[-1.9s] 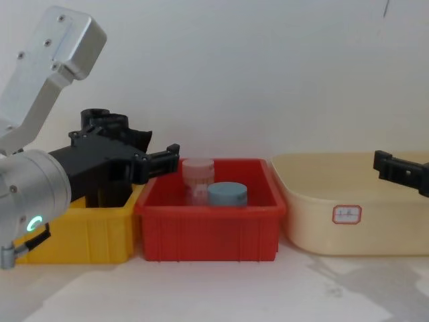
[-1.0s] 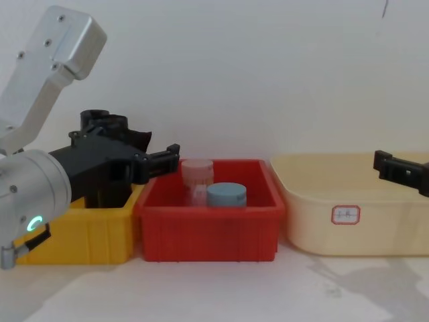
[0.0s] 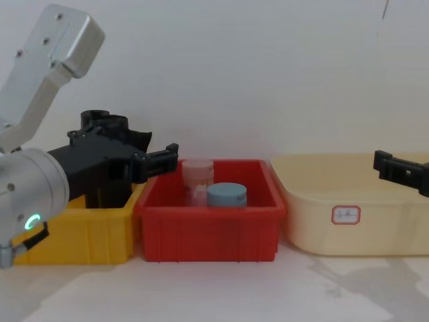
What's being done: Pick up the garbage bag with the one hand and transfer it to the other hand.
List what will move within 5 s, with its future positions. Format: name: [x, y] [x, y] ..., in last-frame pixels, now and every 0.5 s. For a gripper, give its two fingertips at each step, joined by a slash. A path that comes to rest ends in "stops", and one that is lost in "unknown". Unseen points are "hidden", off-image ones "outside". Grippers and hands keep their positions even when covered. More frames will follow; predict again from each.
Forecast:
black garbage bag roll: [115, 169] [115, 169] [115, 169] [115, 169] [115, 169] [115, 168] [115, 167] [136, 125] [157, 83] [181, 52] [215, 62]
robot's left gripper: [122, 128]/[178, 150] [91, 135]/[147, 151] [81, 138]/[134, 149] [95, 134]/[144, 145] [103, 124]/[150, 138] [113, 120]/[145, 131] [117, 120]/[142, 129] [128, 104]/[153, 112] [159, 22]/[185, 30] outside [224, 4]/[250, 8]

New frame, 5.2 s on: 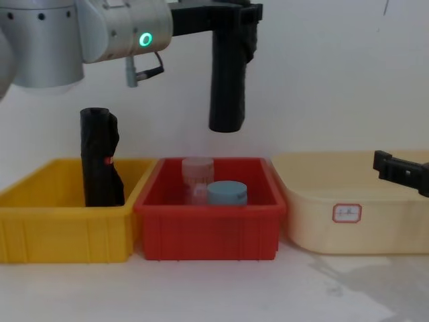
black garbage bag roll: [230, 64] [262, 68] [275, 71] [280, 72] stops
robot's left gripper: [238, 5]/[263, 9] [269, 10]/[294, 13] [282, 13]/[307, 15] [286, 14]/[312, 15] stops
robot's right gripper: [375, 153]/outside [375, 152]/outside [352, 141]/[411, 132] [317, 135]/[372, 126] [294, 126]/[347, 115] [271, 119]/[323, 108] [252, 107]/[303, 98] [239, 100]/[289, 93] [236, 102]/[285, 95] [236, 103]/[284, 98] [245, 103]/[287, 99]

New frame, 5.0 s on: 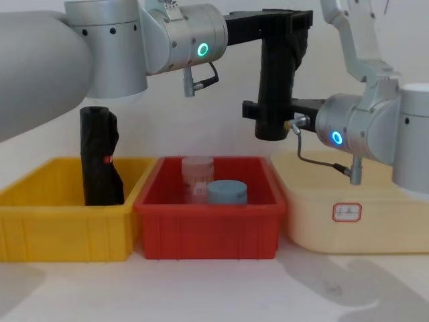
black garbage bag roll: [280, 73] [281, 73] [303, 70] [326, 67] [351, 69] [378, 84] [386, 122] [380, 177] [363, 192] [345, 206] [339, 212]
robot's left gripper: [287, 14]/[313, 15] [287, 14]/[313, 15] [284, 14]/[317, 15] [276, 13]/[324, 16] [259, 6]/[307, 6] [232, 4]/[281, 2] [191, 29]/[239, 31] [149, 61]/[198, 66] [130, 74]/[178, 81] [124, 77]/[173, 85] [123, 78]/[171, 86]
robot's right gripper: [245, 103]/[287, 99] [256, 103]/[281, 100] [257, 102]/[282, 100] [273, 91]/[299, 90] [325, 99]/[351, 97] [352, 115]/[379, 112] [358, 120]/[390, 114] [351, 125]/[402, 113] [351, 123]/[401, 111] [338, 110]/[385, 99] [302, 97]/[344, 88]

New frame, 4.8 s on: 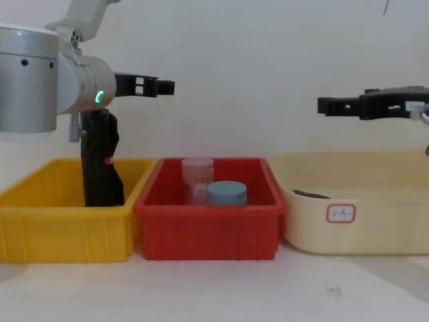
small jar with blue lid: [227, 211] [227, 211] [227, 211] [227, 211] [227, 211] [227, 211] [232, 208] [235, 186] [263, 140] [298, 150] [303, 179]
robot's right gripper: [319, 101]/[363, 91] [266, 102]/[305, 91] [217, 153]/[254, 134] [201, 171]/[239, 151] [200, 188]/[236, 167] [203, 195]/[239, 174] [207, 194]/[234, 179] [208, 185]/[232, 173] [238, 112]/[263, 105] [284, 87]/[310, 83] [300, 108]/[339, 103]

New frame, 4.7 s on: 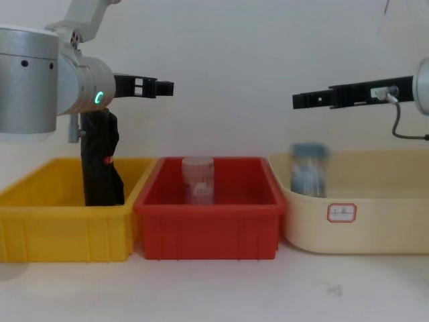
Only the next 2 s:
small jar with blue lid: [308, 174] [299, 182] [290, 191] stops
robot's left gripper: [122, 79]/[170, 86] [124, 80]/[172, 87] [152, 90]/[199, 95] [175, 99]/[221, 103] [181, 102]/[227, 106]
robot's right gripper: [293, 97]/[323, 93] [302, 111]/[341, 105] [292, 114]/[333, 104] [280, 119]/[323, 107] [276, 120]/[320, 107]

